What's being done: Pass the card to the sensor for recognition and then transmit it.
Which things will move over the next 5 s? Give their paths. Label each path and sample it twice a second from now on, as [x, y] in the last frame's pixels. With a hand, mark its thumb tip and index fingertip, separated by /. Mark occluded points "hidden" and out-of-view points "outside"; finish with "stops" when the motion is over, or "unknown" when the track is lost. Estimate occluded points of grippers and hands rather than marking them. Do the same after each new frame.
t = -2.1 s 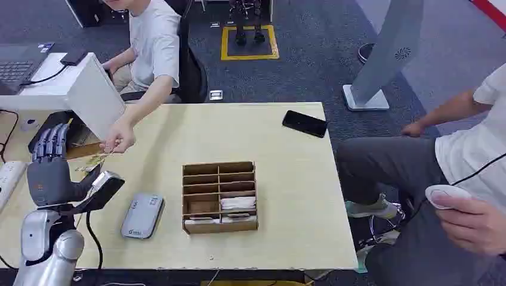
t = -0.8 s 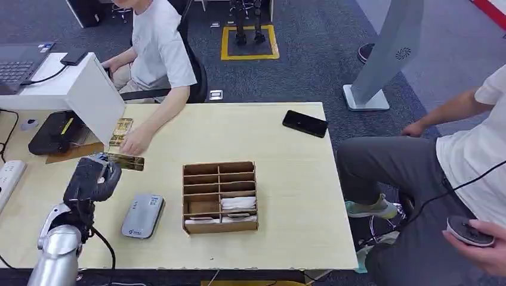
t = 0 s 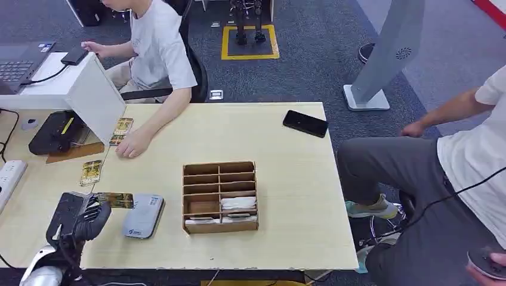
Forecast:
gold patterned card: [115, 200] [115, 207] [118, 208] [121, 209] [125, 213] [126, 215] [128, 218] [131, 219] [135, 220] [139, 220] [88, 170]
dark smartphone: [76, 54] [78, 33] [89, 24] [85, 12] [85, 25] [84, 33] [84, 42] [89, 52] [101, 66] [113, 81] hidden
round white and black controller: [490, 263] [477, 248] [464, 243] [458, 244] [450, 246] [445, 246] [440, 246] [445, 244] [465, 238] [485, 232] [455, 201]
robot hand: [105, 203]/[98, 197] [105, 211]/[96, 204] [108, 212]/[100, 205] [111, 213]/[104, 205] [114, 216]/[109, 209] [117, 218]/[113, 210] [121, 220]/[116, 212] [125, 222]/[120, 214] [128, 224]/[122, 217] [131, 226]/[125, 219] [79, 177]/[64, 171]
left person's right-side hand: [119, 145]/[119, 154] [119, 145]/[119, 154] [117, 141]/[120, 146] [121, 125]/[115, 143] [126, 117]/[118, 145] [124, 116]/[115, 141] [123, 116]/[113, 137] [121, 117]/[112, 137] [118, 119]/[113, 140] [115, 122]/[114, 144] [119, 116]/[120, 131]
left person's left-side hand: [82, 43]/[82, 50] [90, 26]/[84, 36] [96, 17]/[81, 22] [88, 17]/[81, 24] [95, 19]/[83, 28] [94, 25]/[84, 34] [93, 31]/[85, 41] [96, 40]/[90, 51] [103, 57]/[102, 66] [111, 73]/[113, 81] [109, 72]/[111, 80]
right person's right-side hand: [491, 256]/[467, 267] [476, 241]/[453, 251] [463, 235]/[441, 247] [455, 235]/[436, 247] [446, 236]/[429, 249] [440, 237]/[425, 250] [435, 238]/[421, 251] [442, 236]/[425, 248] [466, 230]/[441, 239] [491, 224]/[458, 229] [452, 190]/[431, 200]

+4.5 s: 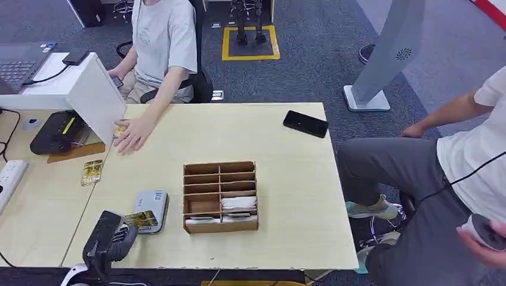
gold patterned card: [139, 220] [88, 170] [55, 135] [47, 125] [99, 100] [108, 113] [117, 125] [120, 130] stops
dark smartphone: [113, 81] hidden hidden hidden hidden hidden [89, 33] [87, 30] [94, 45] [103, 65] hidden
round white and black controller: [485, 232] [455, 201] [435, 182] [431, 180] [498, 175] hidden hidden hidden hidden hidden hidden
robot hand: [131, 226]/[125, 219] [79, 177]/[64, 171] [46, 143]/[26, 138] [42, 133]/[22, 126] [77, 141]/[12, 110] [127, 173]/[91, 135] [178, 204]/[171, 161] [198, 217]/[201, 173] [196, 218]/[200, 175] [193, 220]/[198, 176] [192, 219]/[196, 174]
left person's right-side hand: [115, 122]/[114, 144] [119, 116]/[120, 131] [106, 111]/[106, 124] [67, 110]/[61, 126] [96, 96]/[92, 100] [104, 107]/[101, 115] [111, 119]/[110, 130] [116, 123]/[112, 134] [114, 125]/[112, 135] [111, 127]/[113, 138] [110, 126]/[112, 138]
left person's left-side hand: [111, 73]/[113, 81] [109, 72]/[111, 80] [107, 69]/[108, 78] [104, 65]/[104, 73] [101, 60]/[103, 70] [100, 44]/[97, 54] [99, 27]/[92, 39] [101, 17]/[87, 32] [101, 34]/[93, 47] [100, 58]/[102, 67] [105, 67]/[105, 75]
right person's right-side hand: [491, 224]/[458, 229] [452, 190]/[431, 200] [428, 169]/[413, 182] [425, 168]/[409, 181] [500, 164]/[480, 175] [481, 160]/[471, 172] [462, 156]/[463, 169] [456, 154]/[460, 167] [458, 154]/[463, 169] stops

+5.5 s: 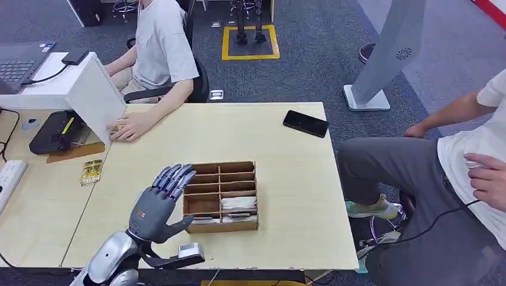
round white and black controller: [481, 167] [488, 173] [486, 173] [482, 170] hidden hidden hidden hidden hidden hidden [451, 169]
robot hand: [192, 218]/[195, 172] [191, 218]/[192, 173] [188, 224]/[191, 179] [187, 231]/[191, 187] [185, 240]/[195, 195] [190, 240]/[200, 194] [197, 237]/[206, 191] [201, 235]/[209, 189] [201, 235]/[208, 189] stops
right person's right-side hand: [465, 156]/[469, 172] [473, 161]/[478, 177] [469, 162]/[473, 176] [464, 158]/[468, 172] [454, 152]/[457, 166] [448, 151]/[451, 165] [443, 152]/[447, 165] [439, 154]/[443, 167] [437, 158]/[440, 170] [434, 163]/[437, 174] [433, 166]/[437, 177]

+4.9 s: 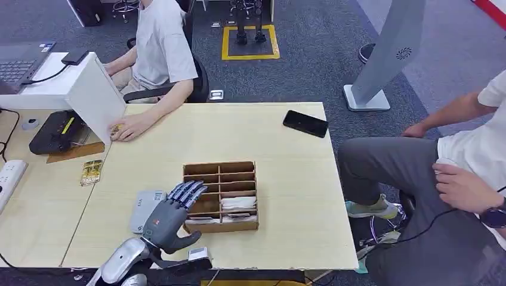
dark smartphone: hidden [81, 43] [91, 23] [91, 24] [90, 26] [91, 27] [91, 27] [92, 27] [92, 28] stops
robot hand: [200, 233]/[206, 188] [198, 222]/[202, 197] [195, 217]/[197, 211] [196, 218]/[198, 212] [198, 220]/[202, 211] [198, 236]/[202, 190] [198, 236]/[202, 190] [198, 236]/[202, 190] [199, 237]/[203, 190] [200, 237]/[203, 191] [191, 216]/[195, 212]
left person's left-side hand: [105, 67]/[105, 75] [92, 32]/[85, 43] [106, 17]/[83, 24] [106, 18]/[84, 27] [104, 19]/[85, 29] [104, 19]/[85, 30] [104, 18]/[87, 30] [106, 19]/[88, 30] [106, 21]/[88, 32] stops

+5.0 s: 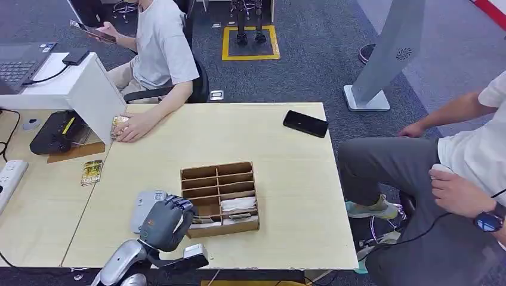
dark smartphone: [93, 32] [93, 36] [94, 42] [103, 61] hidden hidden hidden hidden hidden hidden hidden
round white and black controller: [444, 174] [445, 174] [448, 174] [459, 174] hidden hidden hidden hidden hidden hidden [452, 173]
robot hand: [191, 216]/[195, 212] [192, 217]/[196, 214] [192, 219]/[196, 216] [192, 219]/[196, 216] [172, 204]/[162, 177] [160, 197]/[142, 150] [183, 219]/[174, 169] [206, 241]/[206, 188] [210, 257]/[217, 207] [209, 248]/[215, 201] [210, 241]/[213, 195]
left person's right-side hand: [115, 126]/[117, 139] [113, 129]/[116, 139] [111, 130]/[115, 139] [111, 126]/[114, 137] [112, 129]/[114, 139] [113, 130]/[116, 140] [119, 126]/[122, 135] [125, 122]/[128, 131] [127, 121]/[129, 128] [123, 120]/[124, 129] [124, 127]/[123, 139]
left person's left-side hand: [105, 23]/[88, 35] [105, 26]/[89, 37] [104, 31]/[91, 42] [100, 47]/[96, 53] [103, 58]/[101, 65] [105, 66]/[105, 74] stops
right person's right-side hand: [429, 171]/[432, 183] [429, 170]/[433, 182] [431, 169]/[436, 182] [443, 170]/[448, 185] outside outside outside [466, 153]/[469, 166] [451, 159]/[454, 172] [440, 163]/[444, 176] [436, 165]/[441, 179]

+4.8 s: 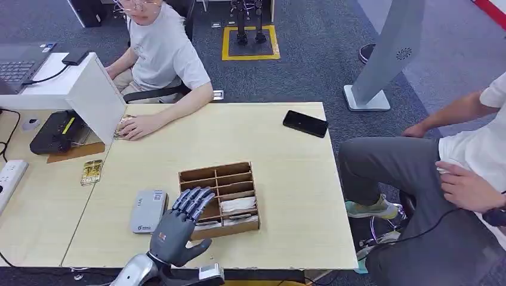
gold patterned card: [91, 172] [91, 172] [91, 172] [91, 172] [91, 172] [91, 172] [93, 170] [100, 160] [108, 150] [122, 143] [136, 136]
gold patterned card: [206, 224] [206, 224] [206, 224] [206, 224] [205, 226] [204, 228] [202, 229] [195, 226] [187, 223] hidden hidden
brown compartment organizer: [219, 201] [219, 201] [219, 201] [219, 201] [218, 201] [217, 202] [216, 203] [213, 205] [210, 208] stops
robot hand: [210, 241]/[213, 194] [210, 242]/[212, 195] [209, 244]/[211, 197] [206, 247]/[209, 200] [204, 242]/[208, 210] [202, 237]/[206, 220] [199, 233]/[204, 226] [192, 227]/[196, 220] [185, 220]/[187, 214] outside outside
left person's right-side hand: [121, 123]/[119, 134] [130, 133]/[128, 146] [137, 141]/[135, 156] [136, 141]/[136, 155] [135, 142]/[134, 156] [134, 143]/[133, 157] [131, 142]/[129, 158] [121, 140]/[118, 159] [111, 137]/[107, 160] [82, 102]/[77, 123] [53, 68]/[47, 86]
right person's right-side hand: [436, 164]/[440, 178] [436, 167]/[441, 181] [436, 170]/[441, 183] [435, 171]/[440, 184] [436, 172]/[441, 185] [438, 174]/[441, 186] [439, 175]/[442, 187] outside outside outside outside

